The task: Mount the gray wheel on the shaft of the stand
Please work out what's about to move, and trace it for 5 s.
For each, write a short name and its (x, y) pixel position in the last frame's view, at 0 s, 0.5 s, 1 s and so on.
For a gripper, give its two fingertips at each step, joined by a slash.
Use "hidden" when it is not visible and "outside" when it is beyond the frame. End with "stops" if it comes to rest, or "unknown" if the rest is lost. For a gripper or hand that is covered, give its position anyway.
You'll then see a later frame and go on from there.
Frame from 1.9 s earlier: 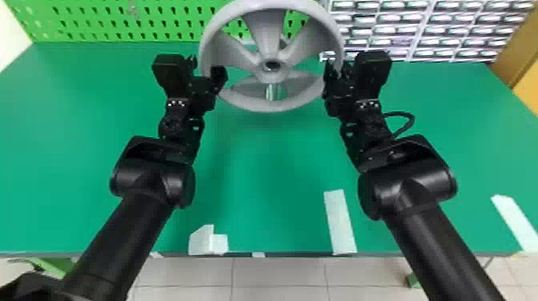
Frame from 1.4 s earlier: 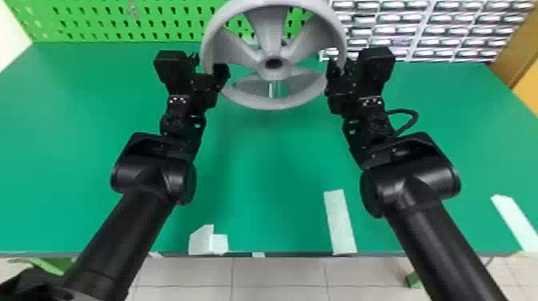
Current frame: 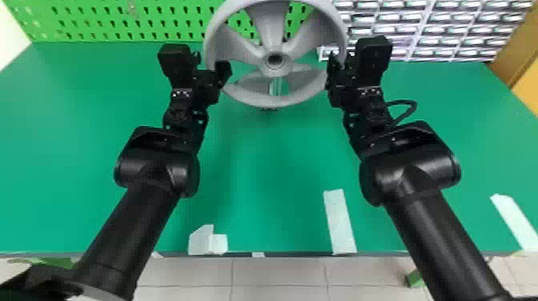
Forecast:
robot's left gripper: (192, 47)/(208, 47) (194, 54)/(212, 54) (195, 53)/(215, 53) (194, 51)/(217, 51) (195, 54)/(219, 55) (194, 54)/(219, 55) (191, 57)/(218, 57) (186, 58)/(214, 57) (189, 58)/(218, 56) (191, 59)/(224, 58) (193, 58)/(229, 57)
robot's right gripper: (349, 47)/(354, 47) (347, 51)/(352, 51) (347, 52)/(353, 51) (346, 49)/(351, 48) (343, 51)/(349, 51) (342, 54)/(348, 53) (339, 56)/(351, 54) (338, 56)/(353, 54) (338, 56)/(355, 54) (336, 56)/(357, 54) (333, 57)/(362, 54)

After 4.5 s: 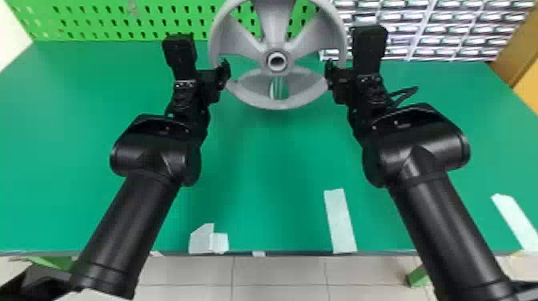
robot's left gripper: (191, 59)/(224, 58) (193, 58)/(229, 57) (192, 59)/(233, 58) (191, 60)/(233, 60) (185, 62)/(228, 62) (176, 70)/(221, 69) (163, 81)/(209, 79) (153, 90)/(200, 89) (145, 103)/(192, 103) (147, 113)/(194, 115) (143, 109)/(190, 110)
robot's right gripper: (336, 56)/(357, 54) (333, 57)/(362, 54) (326, 62)/(372, 57) (325, 62)/(371, 57) (325, 66)/(372, 62) (326, 73)/(374, 70) (331, 78)/(379, 76) (332, 89)/(381, 86) (333, 103)/(381, 99) (340, 114)/(388, 109) (349, 117)/(397, 113)

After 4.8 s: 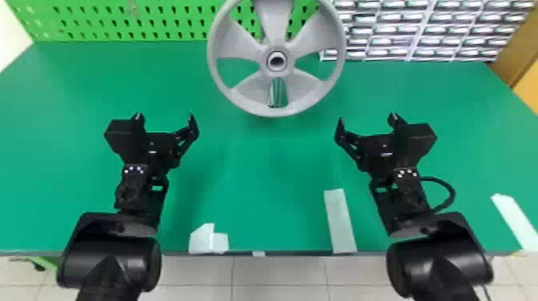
robot's right gripper: (345, 115)/(393, 111) (353, 119)/(400, 116) (352, 120)/(399, 117) (350, 118)/(397, 115) (347, 118)/(393, 115) (345, 119)/(391, 116) (343, 115)/(390, 111) (343, 113)/(390, 109) (347, 119)/(393, 116) (352, 126)/(398, 123) (361, 128)/(407, 126)

